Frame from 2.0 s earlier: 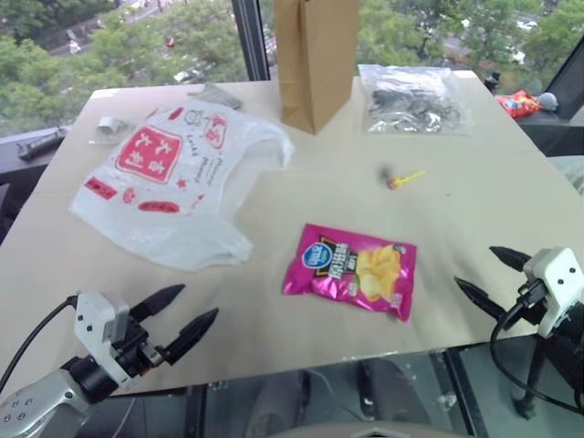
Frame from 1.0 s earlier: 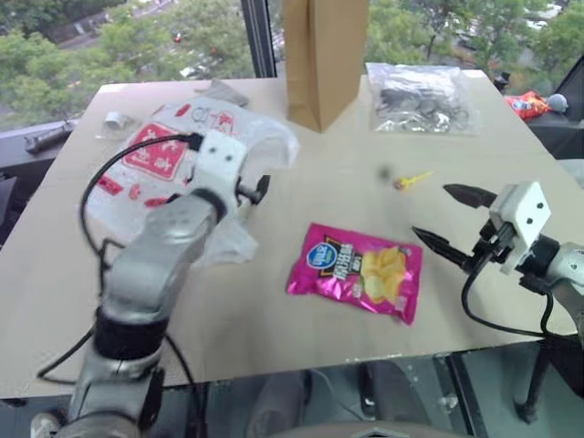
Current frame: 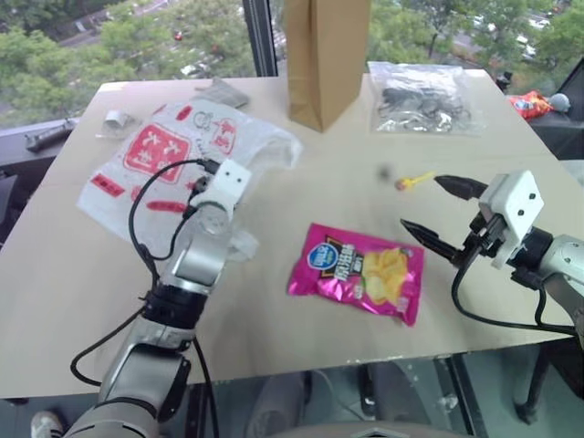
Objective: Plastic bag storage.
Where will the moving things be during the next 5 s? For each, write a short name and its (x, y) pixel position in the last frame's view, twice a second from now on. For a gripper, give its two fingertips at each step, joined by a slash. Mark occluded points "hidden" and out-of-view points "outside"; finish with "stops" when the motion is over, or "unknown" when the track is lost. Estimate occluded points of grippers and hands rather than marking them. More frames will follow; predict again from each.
white plastic bag with red print: (185, 180) (187, 172) (201, 187) (218, 186) (230, 184) (241, 184) (239, 175) (254, 172) (276, 180) (268, 172) (278, 185)
pink bag of chips: (354, 272) (354, 272) (354, 272) (352, 258) (342, 236) (313, 194) (278, 188) (283, 176) (299, 177) hidden (301, 180)
left gripper: (217, 187)/(225, 192) (208, 148)/(214, 150) (217, 159)/(218, 162) (233, 155)/(233, 158) (245, 156)/(246, 159) (275, 153)/(276, 156) (298, 148)/(299, 151) (310, 175)/(311, 178) (318, 178)/(318, 180) (321, 169)/(322, 171) (286, 165)/(287, 167)
right gripper: (433, 178)/(400, 220) (425, 199)/(395, 241) (390, 268)/(380, 320) (385, 255)/(382, 278) (375, 231)/(377, 238) (349, 184)/(350, 190) (308, 184)/(310, 188) (304, 178)/(306, 182) (321, 176)/(323, 181) (295, 173)/(295, 182) (317, 168)/(309, 191)

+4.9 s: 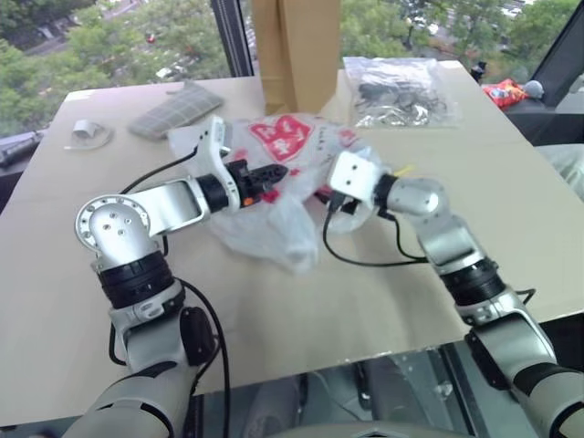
white plastic bag with red print: (275, 184) (291, 188) (292, 180) (286, 176) (284, 173) (282, 167) (281, 161) (279, 161) (280, 162) (283, 162) (277, 164)
lollipop with yellow stick: (399, 177) (399, 177) (399, 177) (399, 177) (399, 177) (399, 177) (399, 177) (393, 175) (384, 175) (396, 188) (333, 173)
left gripper: (287, 168)/(287, 171) (285, 151)/(286, 155) (266, 141)/(267, 144) (289, 155)/(302, 171) (296, 160)/(307, 179) (284, 143)/(291, 154) (273, 125)/(276, 130) (262, 120)/(265, 124) (263, 120)/(265, 125) (281, 120)/(282, 124) (292, 125)/(294, 128)
right gripper: (317, 167)/(308, 189) (320, 174)/(312, 200) (316, 192)/(310, 232) (339, 201)/(327, 248) (367, 194)/(352, 233) (391, 177)/(375, 207) (415, 161)/(398, 181) (390, 161)/(372, 178) (375, 170)/(367, 179) (393, 186)/(383, 196) (332, 178)/(326, 185)

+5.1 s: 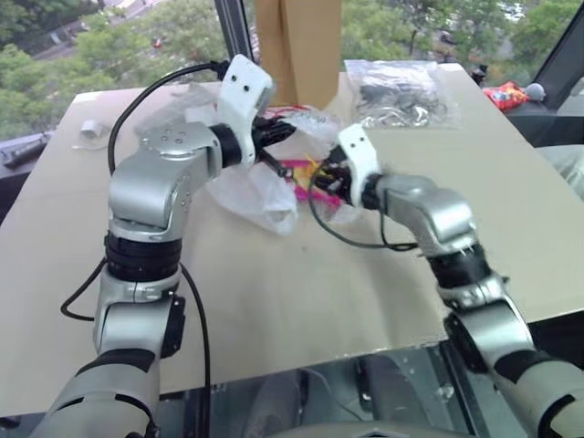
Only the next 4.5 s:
white plastic bag with red print: (276, 164) (276, 166) (279, 173) (272, 175) (279, 172) (294, 141) (343, 86) (385, 118) (390, 199) (394, 210)
pink bag of chips: (301, 182) (302, 178) (303, 177) (297, 182) (304, 180) (317, 167) (366, 134) (406, 143) (400, 195) (407, 202)
left gripper: (294, 126)/(296, 130) (289, 140)/(291, 143) (281, 136)/(304, 150) (240, 187)/(255, 199) (250, 256)/(266, 276) (269, 166)/(285, 177) (254, 48)/(257, 53) outside (288, 202)/(300, 214) (255, 217)/(281, 241)
right gripper: (316, 175)/(311, 181) (308, 139)/(286, 157) (363, 181)/(332, 206) (370, 191)/(342, 200) (361, 186)/(357, 189) (380, 132)/(377, 135) (409, 55)/(406, 59) outside (457, 241)/(439, 255) (495, 279)/(460, 309)

